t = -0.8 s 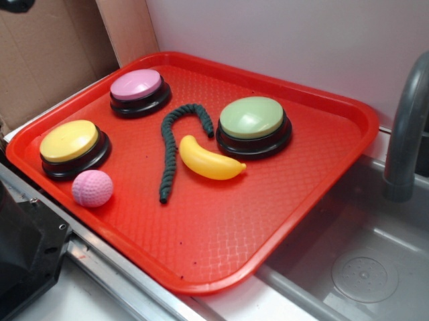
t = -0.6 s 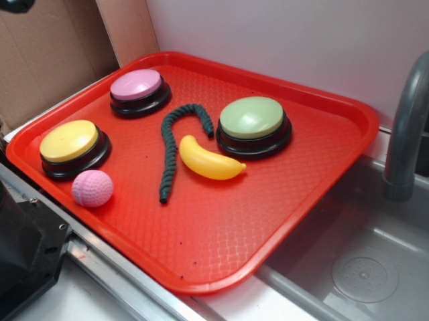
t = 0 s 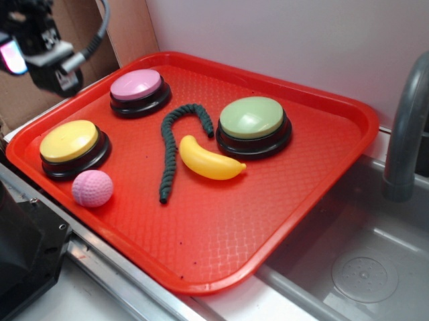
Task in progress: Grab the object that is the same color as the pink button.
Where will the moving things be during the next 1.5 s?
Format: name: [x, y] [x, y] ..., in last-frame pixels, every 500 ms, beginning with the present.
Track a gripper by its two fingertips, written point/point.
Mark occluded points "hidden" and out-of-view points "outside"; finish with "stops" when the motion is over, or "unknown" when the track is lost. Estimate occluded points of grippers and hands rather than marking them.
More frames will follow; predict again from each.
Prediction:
robot's right gripper: [25, 65]/[64, 81] [50, 140]/[98, 161] [66, 167]/[114, 186] [80, 180]/[124, 194]

